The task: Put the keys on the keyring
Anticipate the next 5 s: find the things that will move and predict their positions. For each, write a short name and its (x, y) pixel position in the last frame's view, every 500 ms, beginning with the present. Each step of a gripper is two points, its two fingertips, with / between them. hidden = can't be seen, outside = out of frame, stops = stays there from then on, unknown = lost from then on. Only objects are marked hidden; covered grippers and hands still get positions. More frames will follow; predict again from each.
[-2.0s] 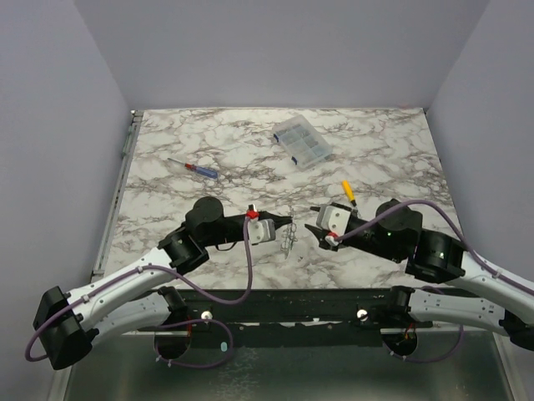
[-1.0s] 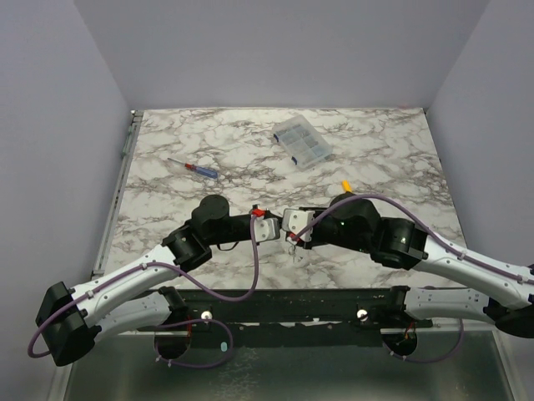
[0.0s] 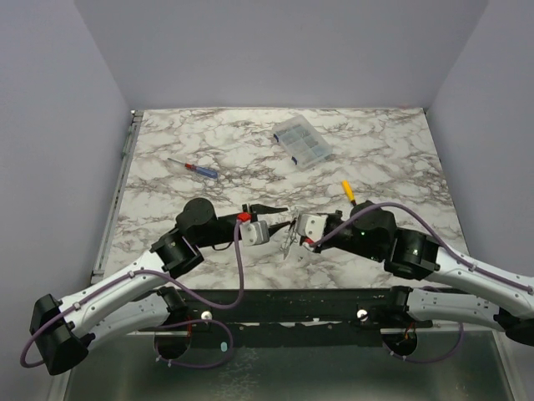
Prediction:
flat metal keyring with keys: (290, 236) (292, 231) (296, 238) (289, 236) (284, 237) (286, 231) (287, 229) (289, 233) (290, 234) (285, 230) (273, 221)
robot's left gripper: (289, 210)/(291, 222) (289, 209)/(292, 222) (290, 210)/(292, 223) (291, 216)/(291, 217) (291, 216)/(291, 216) (289, 214)/(289, 214) (289, 214)/(289, 214) (289, 214)/(289, 214) (286, 211)/(286, 211) (283, 209)/(283, 210) (276, 205)/(276, 206)

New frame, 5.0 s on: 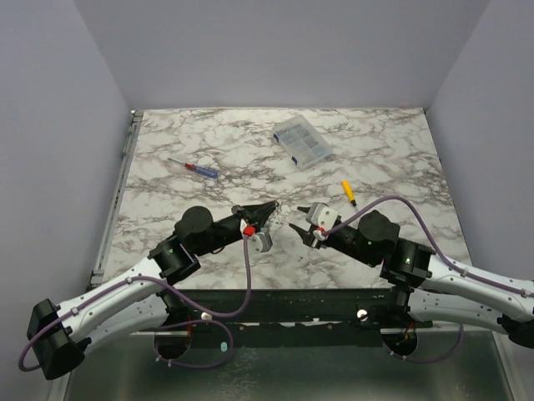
flat metal keyring with keys: (273, 221) (285, 228) (307, 199) (296, 213) (289, 224) (280, 226) stops
robot's left gripper: (276, 205)/(276, 205) (278, 205)/(278, 205) (307, 188)/(307, 188) (288, 194)/(289, 194) (261, 202)/(261, 202) (250, 207)/(251, 209) (235, 190)/(249, 211) (201, 168)/(231, 175) (185, 164)/(218, 165) stops
robot's right gripper: (290, 223)/(297, 208) (310, 209)/(323, 194) (332, 201)/(365, 179) (347, 194)/(381, 178) (345, 195)/(379, 178) (342, 195)/(376, 179) (337, 196)/(371, 180) (300, 203)/(331, 185) (295, 182)/(325, 174) (363, 180)/(394, 187) (385, 179)/(413, 189)

